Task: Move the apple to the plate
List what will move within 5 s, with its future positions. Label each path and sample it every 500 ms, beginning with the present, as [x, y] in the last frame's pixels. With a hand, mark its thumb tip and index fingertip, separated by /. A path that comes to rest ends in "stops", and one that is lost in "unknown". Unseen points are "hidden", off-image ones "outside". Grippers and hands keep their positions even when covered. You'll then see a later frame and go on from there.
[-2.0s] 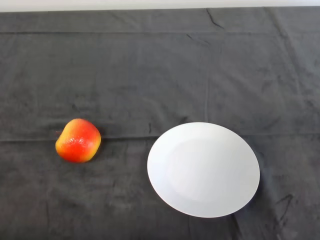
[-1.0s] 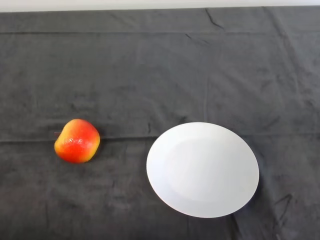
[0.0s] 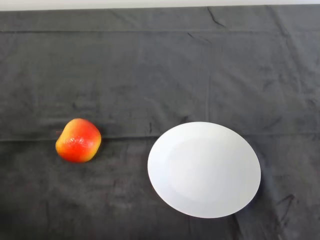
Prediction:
red and yellow apple: [78, 141] [78, 141] [78, 141] [78, 141] [92, 143] [107, 151] [102, 148] [126, 127] [154, 138] [184, 159] [194, 156]
black robot hand: outside [43, 131]/[0, 88] [68, 148]/[0, 77] [99, 175]/[49, 97] [110, 184]/[70, 101] [112, 173]/[106, 124] [110, 169]/[100, 120] [134, 152]/[122, 98] [160, 166]/[154, 109] [187, 187]/[186, 129] [195, 184]/[194, 113]

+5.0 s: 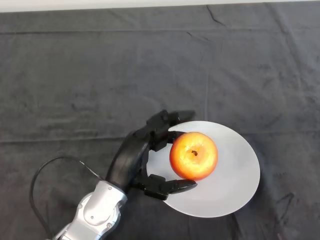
red and yellow apple: [194, 156] [210, 170] [192, 166] [178, 152] [180, 164] [178, 161] [178, 160] [177, 157] stops
black robot hand: [195, 184]/[194, 113] [194, 207]/[176, 98] [183, 208]/[167, 97] [161, 191]/[137, 82] [134, 170]/[94, 61] [82, 149]/[8, 49] [27, 139]/[0, 75] outside outside outside outside

